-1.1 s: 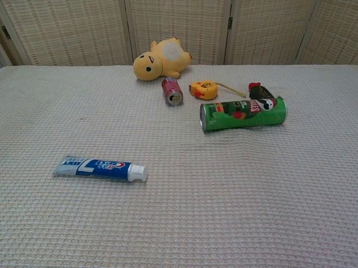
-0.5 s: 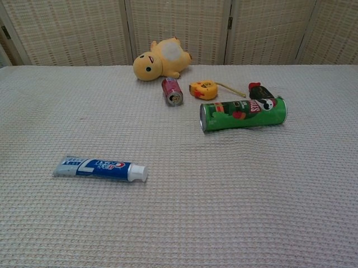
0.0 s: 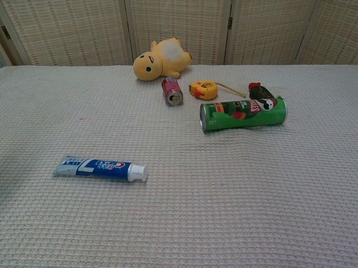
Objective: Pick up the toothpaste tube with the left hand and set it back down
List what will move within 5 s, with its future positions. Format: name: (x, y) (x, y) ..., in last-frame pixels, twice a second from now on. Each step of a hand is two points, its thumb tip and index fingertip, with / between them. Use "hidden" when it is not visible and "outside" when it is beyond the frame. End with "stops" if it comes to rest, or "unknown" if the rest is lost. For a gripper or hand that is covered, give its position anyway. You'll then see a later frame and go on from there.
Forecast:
blue toothpaste tube: (100, 169) (100, 169) (100, 169) (100, 169) (101, 168) (103, 163) (116, 122) (138, 91) (143, 80) stops
left robot hand: outside (44, 153)/(73, 118) (74, 178)/(103, 145) (91, 182)/(113, 157) (96, 178)/(111, 159) (102, 170)/(110, 153) (112, 132)/(121, 111) (131, 102)/(139, 76) (136, 91)/(144, 64) (138, 90)/(147, 62) (138, 93)/(147, 64)
right robot hand: outside outside outside outside outside outside outside (314, 74)/(282, 1) (240, 75)/(210, 1) (207, 74)/(180, 0) (197, 67)/(173, 0)

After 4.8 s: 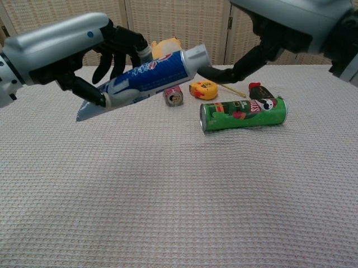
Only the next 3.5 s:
blue toothpaste tube: (145, 80) (144, 83) (143, 95) (142, 100) (111, 123) (100, 140) (101, 149) (101, 149)
left robot hand: (139, 92)/(148, 63) (138, 95)/(146, 64) (134, 109)/(145, 82) (134, 113)/(145, 86) (107, 131)/(117, 112) (88, 141)/(107, 117) (48, 130)/(68, 96) (0, 109)/(8, 71)
right robot hand: (197, 70)/(172, 0) (196, 63)/(173, 0) (201, 52)/(182, 0) (181, 54)/(165, 0) (271, 52)/(255, 0) (333, 55)/(314, 1) (357, 59)/(337, 3) outside

